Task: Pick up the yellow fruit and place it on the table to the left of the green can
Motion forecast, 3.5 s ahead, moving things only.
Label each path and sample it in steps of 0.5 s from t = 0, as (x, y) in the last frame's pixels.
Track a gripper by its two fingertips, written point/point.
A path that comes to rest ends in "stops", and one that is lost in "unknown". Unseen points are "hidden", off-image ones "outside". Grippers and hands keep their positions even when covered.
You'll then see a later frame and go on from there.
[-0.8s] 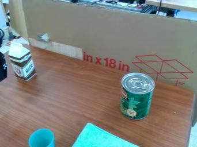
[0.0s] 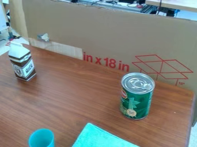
yellow banana: hidden hidden hidden hidden hidden (6, 65) (27, 81) (48, 98)
black robot gripper: outside outside outside outside outside (6, 83)/(4, 73) (31, 94)/(26, 85) (56, 106)/(47, 96)

